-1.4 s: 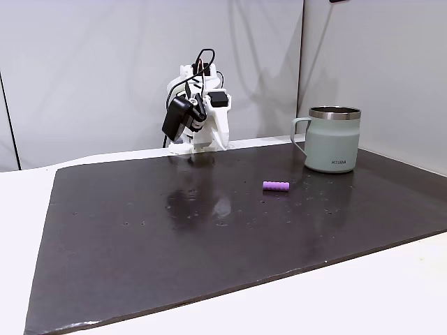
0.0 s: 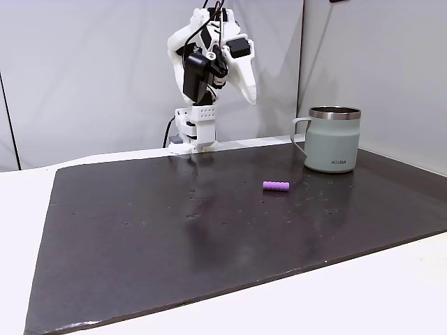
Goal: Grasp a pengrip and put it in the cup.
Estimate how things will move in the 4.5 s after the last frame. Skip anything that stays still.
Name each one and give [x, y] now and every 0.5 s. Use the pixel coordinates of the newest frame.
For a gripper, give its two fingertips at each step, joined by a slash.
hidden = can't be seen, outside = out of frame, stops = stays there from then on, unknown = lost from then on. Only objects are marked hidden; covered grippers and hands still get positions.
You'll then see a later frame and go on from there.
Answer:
purple pen grip: [276, 186] [276, 186] [276, 186] [276, 187] [278, 187] [280, 173] [291, 114] [308, 87] [327, 98] [335, 96]
white robot gripper: [254, 104]/[251, 103] [261, 133]/[258, 129] [267, 164]/[265, 157] [271, 193]/[270, 183] [278, 197]/[276, 186] [279, 176]/[278, 173] [291, 116]/[288, 114] [309, 88]/[304, 87] [330, 99]/[324, 98] [337, 96]/[330, 96]

